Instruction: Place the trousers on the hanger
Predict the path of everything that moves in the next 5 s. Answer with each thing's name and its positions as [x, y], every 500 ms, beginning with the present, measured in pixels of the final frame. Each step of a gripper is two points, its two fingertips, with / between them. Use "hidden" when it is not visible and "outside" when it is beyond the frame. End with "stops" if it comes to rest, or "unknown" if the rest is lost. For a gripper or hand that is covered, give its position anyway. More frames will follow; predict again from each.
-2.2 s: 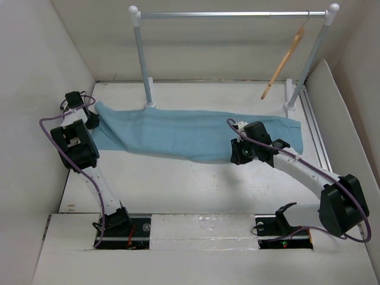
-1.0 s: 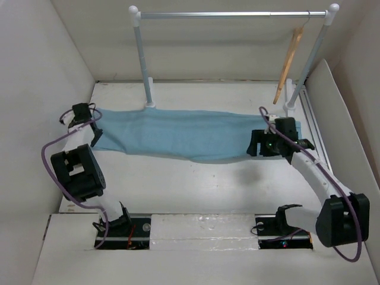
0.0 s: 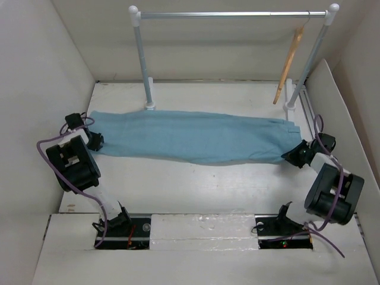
blue trousers: [196, 137] [196, 144] [194, 148] [194, 151] [217, 152] [213, 152] [190, 152] [176, 155] stops
wooden hanger: [289, 61] [289, 61] [289, 61] [289, 61] [289, 61] [285, 54] [291, 51] [289, 54] [289, 58] [292, 60] [294, 59]
robot's left gripper: [100, 147]/[102, 143] [106, 161]/[107, 159] [153, 137]/[157, 134] [157, 152]/[160, 150] [201, 170]/[205, 170] [204, 156]/[208, 156] [119, 102]/[124, 99] [107, 95]/[113, 91] [129, 120]/[135, 117] [136, 144]/[141, 141] [137, 139]/[142, 136]
robot's right gripper: [285, 157]/[285, 157] [294, 160]/[308, 173] [294, 157]/[306, 172] [302, 159]/[302, 159] [324, 120]/[324, 121] [272, 115]/[272, 115] [193, 116]/[193, 116] [114, 150]/[128, 143] [183, 134]/[183, 134] [215, 176]/[215, 176] [215, 169]/[215, 169]

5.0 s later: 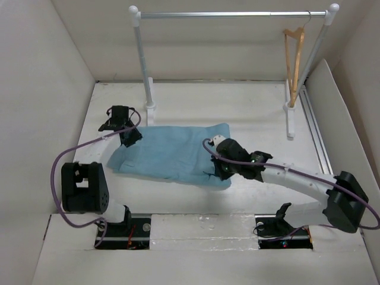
wooden hanger: [294, 59] [293, 60] [290, 60] [287, 61] [286, 60] [285, 54] [289, 53] [275, 90] [259, 111] [248, 124] [239, 145]
robot's left gripper: [135, 141]/[140, 138] [146, 147]/[149, 145] [141, 142]/[142, 141] [190, 128]/[191, 128] [193, 143]/[194, 143] [193, 143]/[194, 143] [198, 122]/[205, 122] [231, 99]/[242, 100] [241, 105]/[252, 104] [240, 107]/[245, 106] [232, 135]/[234, 135]
robot's right gripper: [216, 173]/[216, 173] [219, 170]/[219, 170] [212, 140]/[225, 133] [292, 47]/[313, 46] [274, 65]/[290, 66] [270, 74]/[273, 74] [281, 68]/[284, 68] [271, 106]/[274, 106] [252, 129]/[256, 128] [241, 139]/[244, 138] [235, 156]/[253, 148]

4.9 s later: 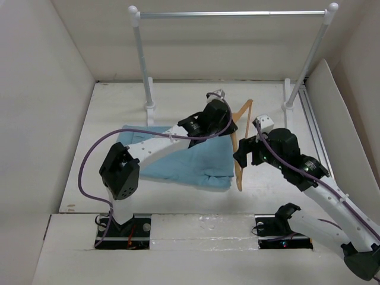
blue trousers: [177, 156] [177, 156] [177, 156] [177, 156] [180, 156] [190, 152] [193, 150] [193, 150] [193, 149] [203, 148] [209, 147]
wooden hanger: [240, 141] [236, 159] [231, 156] [227, 154] [226, 155] [224, 153] [219, 154] [218, 154] [218, 155] [210, 153] [203, 153]
robot's left gripper: [235, 128]/[237, 127] [230, 150]/[232, 149] [224, 147]/[227, 146] [221, 144]/[223, 144] [222, 145]/[225, 145] [215, 144]/[217, 143] [210, 146]/[212, 145] [213, 145]/[215, 144] [213, 144]/[215, 144] [201, 144]/[204, 143] [195, 139]/[197, 139]
robot's right gripper: [234, 154]/[251, 146] [241, 160]/[241, 160] [227, 159]/[235, 157] [228, 155]/[230, 155] [235, 156]/[236, 156] [249, 151]/[249, 151] [249, 146]/[259, 147] [231, 178]/[242, 175] [229, 172]/[229, 172] [253, 157]/[253, 157] [257, 160]/[257, 160]

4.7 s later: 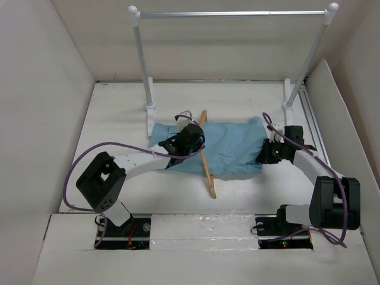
blue trousers: [209, 147] [208, 148] [209, 147] [213, 146] [219, 130] [218, 132] [219, 129] [233, 116] [266, 95] [279, 88] [277, 85]
wooden hanger: [205, 152] [201, 153] [200, 151] [205, 142] [212, 119] [214, 120] [217, 113] [236, 91] [276, 64] [291, 52] [290, 49]
robot's left gripper: [198, 142]/[200, 141] [196, 141]/[198, 141] [199, 141]/[202, 140] [204, 131]/[207, 131] [209, 98]/[212, 98] [212, 101]/[215, 101] [211, 99]/[220, 98] [185, 66]/[211, 64] [171, 110]/[196, 109] [170, 120]/[195, 118] [172, 122]/[196, 120]
robot's right gripper: [257, 160]/[257, 160] [255, 161]/[255, 161] [252, 161]/[252, 161] [246, 159]/[260, 156] [233, 140]/[246, 129] [196, 145]/[207, 135] [199, 140]/[202, 139] [216, 109]/[218, 109] [262, 71]/[264, 73] [270, 58]/[271, 60] [270, 54]/[270, 57]

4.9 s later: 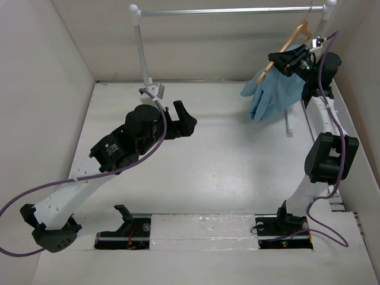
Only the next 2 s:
blue trousers: [277, 85] [278, 87] [279, 93] [277, 83] [274, 78]
wooden hanger: [290, 48] [290, 53] [289, 59] [291, 51] [292, 45]
robot's left gripper: [172, 122]/[196, 120] [175, 123]/[199, 121] [171, 124]/[196, 121] [165, 133]/[190, 130] [162, 142]/[185, 140]
robot's right gripper: [270, 54]/[270, 56] [271, 59]/[272, 64] [283, 64]/[291, 70] [271, 122]/[286, 126] [268, 158]/[285, 162]

